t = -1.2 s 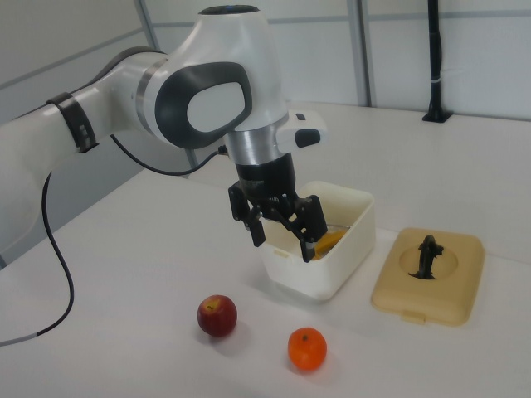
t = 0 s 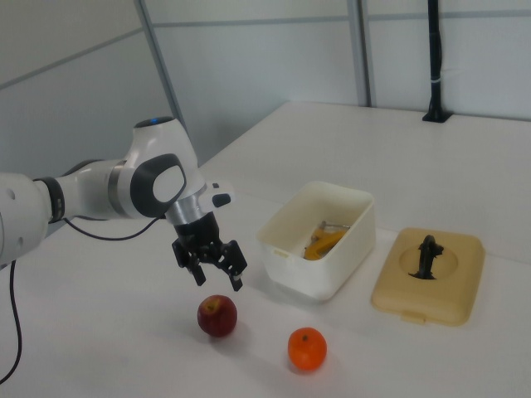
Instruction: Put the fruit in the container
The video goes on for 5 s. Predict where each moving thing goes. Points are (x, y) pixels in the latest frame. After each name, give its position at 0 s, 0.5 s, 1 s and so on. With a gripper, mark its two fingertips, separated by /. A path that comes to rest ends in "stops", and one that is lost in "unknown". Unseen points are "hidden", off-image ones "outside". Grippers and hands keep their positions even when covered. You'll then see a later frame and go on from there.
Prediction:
red apple: (217, 316) (217, 316) (217, 317) (251, 273) (285, 230) (307, 246) (316, 256) stops
orange: (307, 348) (307, 348) (307, 348) (307, 348) (307, 348) (307, 348) (307, 348) (310, 350) (315, 352) (319, 354) (311, 302)
gripper: (238, 288)/(204, 283) (236, 313)/(205, 311) (233, 321)/(205, 320) (256, 270)/(229, 264) (300, 241)/(274, 227) (314, 242)/(292, 225) (309, 243)/(283, 229) (300, 282)/(264, 271) (316, 333)/(279, 326) (344, 363)/(308, 356) (337, 327)/(309, 319)

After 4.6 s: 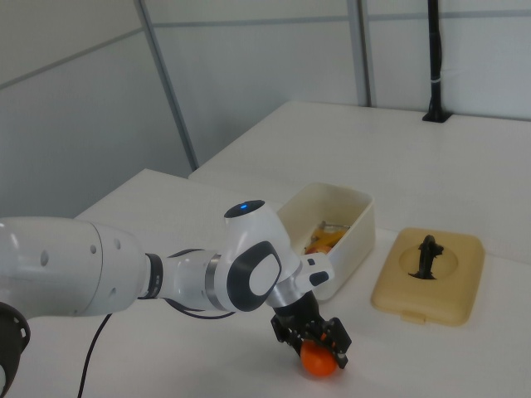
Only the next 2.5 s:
orange: (320, 355) (309, 287) (297, 220) (313, 238) (303, 246) (287, 251)
gripper: (343, 363)/(307, 357) (332, 298)/(304, 288) (315, 232)/(291, 217) (325, 242)/(303, 225) (319, 248)/(294, 233) (290, 262)/(253, 255)

